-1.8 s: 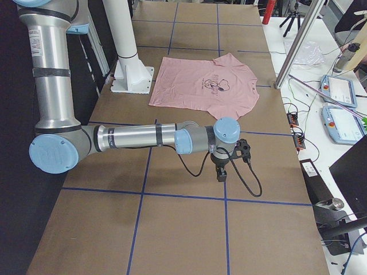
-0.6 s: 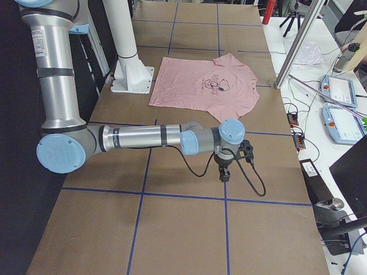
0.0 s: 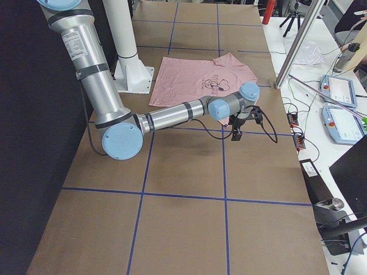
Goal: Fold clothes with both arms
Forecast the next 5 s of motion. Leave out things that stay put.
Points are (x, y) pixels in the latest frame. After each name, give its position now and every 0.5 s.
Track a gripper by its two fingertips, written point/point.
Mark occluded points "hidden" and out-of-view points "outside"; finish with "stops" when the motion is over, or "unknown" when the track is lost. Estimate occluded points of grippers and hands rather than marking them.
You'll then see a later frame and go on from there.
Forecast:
robot's left gripper: outside outside outside outside outside outside outside outside (217, 1)/(215, 4) (223, 24)/(222, 28) (229, 42)/(229, 47)
robot's right gripper: (230, 126)/(233, 140) (234, 117)/(233, 129) (232, 117)/(229, 128) (230, 120)/(228, 129) (229, 123)/(228, 128) (229, 120)/(229, 120) (230, 105)/(230, 105) (235, 98)/(234, 99) (236, 90)/(234, 99) (223, 92)/(220, 104) (215, 93)/(212, 106)

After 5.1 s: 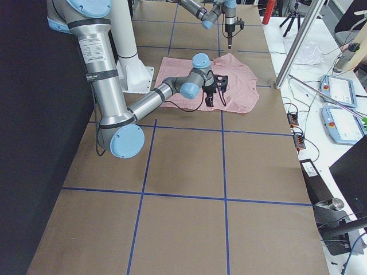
robot's left gripper: (230, 44)/(229, 49) (229, 50)/(228, 54) (228, 52)/(228, 55) (228, 55)/(228, 55) (230, 53)/(230, 53) (229, 63)/(230, 63) (235, 69)/(235, 69) (226, 64)/(227, 66) (209, 58)/(211, 59) (208, 57)/(209, 57) (206, 52)/(209, 52)
robot's right gripper: (215, 93)/(212, 106) (215, 93)/(212, 106) (215, 92)/(212, 105) (215, 92)/(213, 105) (215, 91)/(213, 104) (216, 88)/(214, 101) (215, 87)/(213, 100) (209, 84)/(206, 97) (182, 86)/(177, 98) (161, 91)/(155, 101) (156, 96)/(149, 105)

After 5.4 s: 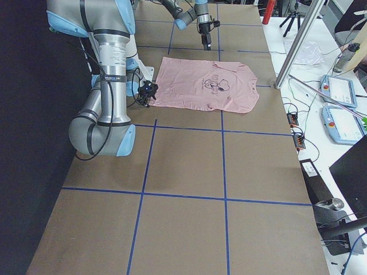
robot's left gripper: (206, 51)/(209, 51) (206, 51)/(209, 51) (206, 51)/(209, 51) (187, 53)/(191, 55) (169, 57)/(172, 61) (165, 56)/(168, 60) (165, 57)/(166, 60) (165, 58)/(166, 60) (164, 58)/(164, 58) (157, 50)/(157, 50) (179, 48)/(179, 48)
robot's right gripper: (155, 100)/(149, 107) (154, 102)/(150, 106) (152, 103)/(152, 103) (154, 101)/(154, 101) (155, 101)/(155, 101) (155, 101)/(155, 101) (155, 101)/(155, 101) (155, 101)/(155, 101) (155, 100)/(155, 101) (156, 95)/(156, 95) (186, 90)/(185, 90)

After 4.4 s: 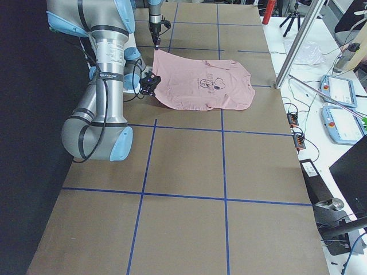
pink T-shirt: (201, 83) (209, 84) (217, 84) (222, 84) stops
robot's left gripper: (157, 51)/(157, 51) (173, 48)/(173, 48) (205, 50)/(205, 50) (221, 48)/(221, 48) (230, 54)/(230, 54) (234, 57)/(234, 57) stops
robot's right gripper: (155, 96)/(154, 96) (178, 90)/(177, 90) (214, 93)/(214, 94) (236, 97)/(236, 97) (244, 101)/(244, 101) (243, 105)/(243, 105) (245, 104)/(244, 105) (248, 99)/(246, 102) (223, 96)/(219, 103) (209, 100)/(205, 107) (205, 104)/(201, 111)

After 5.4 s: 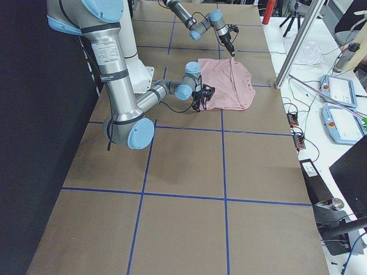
pink T-shirt: (225, 84) (225, 84) (225, 84) (209, 88) (190, 93) (181, 94) stops
robot's left gripper: (233, 56)/(234, 57) (233, 56)/(234, 57) (233, 56)/(234, 57) (233, 55)/(234, 56) (228, 53)/(229, 54) (217, 53)/(219, 53) (193, 56)/(196, 57) (183, 63)/(185, 65) (182, 65)/(185, 67) (183, 65)/(186, 67) (186, 65)/(186, 65)
robot's right gripper: (203, 105)/(199, 111) (201, 107)/(200, 109) (199, 106)/(199, 106) (184, 100)/(184, 100) (152, 94)/(152, 94) (139, 90)/(136, 94) (165, 87)/(157, 98) (182, 92)/(175, 103) stops

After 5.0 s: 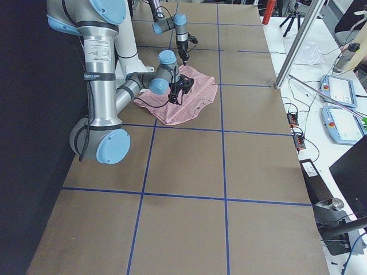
pink T-shirt: (179, 95) (188, 91) (196, 87) (204, 84) (210, 82) stops
robot's left gripper: (185, 66)/(185, 66) (198, 61)/(198, 61) (229, 60)/(229, 60) (243, 61)/(244, 61) (237, 53)/(239, 54) (235, 52)/(237, 53) stops
robot's right gripper: (184, 92)/(177, 104) (185, 90)/(178, 102) (186, 90)/(179, 101) (188, 86)/(181, 97) (180, 83)/(173, 93) (179, 84)/(172, 91) (179, 83)/(173, 91) (180, 86)/(173, 93) (179, 88)/(174, 93) (177, 90)/(176, 91) (177, 89)/(177, 90)

